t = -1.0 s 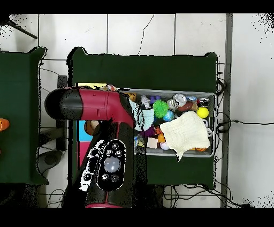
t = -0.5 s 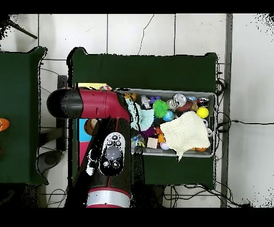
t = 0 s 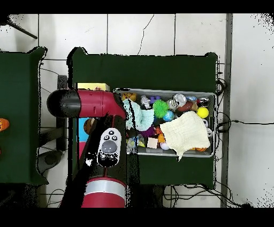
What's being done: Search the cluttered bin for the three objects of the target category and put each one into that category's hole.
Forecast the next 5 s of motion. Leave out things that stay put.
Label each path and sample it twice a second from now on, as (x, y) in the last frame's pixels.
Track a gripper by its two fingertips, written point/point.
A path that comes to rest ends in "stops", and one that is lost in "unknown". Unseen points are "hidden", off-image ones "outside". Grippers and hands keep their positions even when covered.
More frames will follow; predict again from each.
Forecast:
gripper: (92, 95)/(92, 95) (94, 91)/(94, 91) (96, 91)/(96, 91) (96, 92)/(99, 92) (95, 92)/(100, 92) (96, 93)/(100, 93) (92, 94)/(99, 95) (90, 90)/(100, 92) (93, 82)/(103, 84) (119, 72)/(131, 76) (135, 71)/(147, 76)

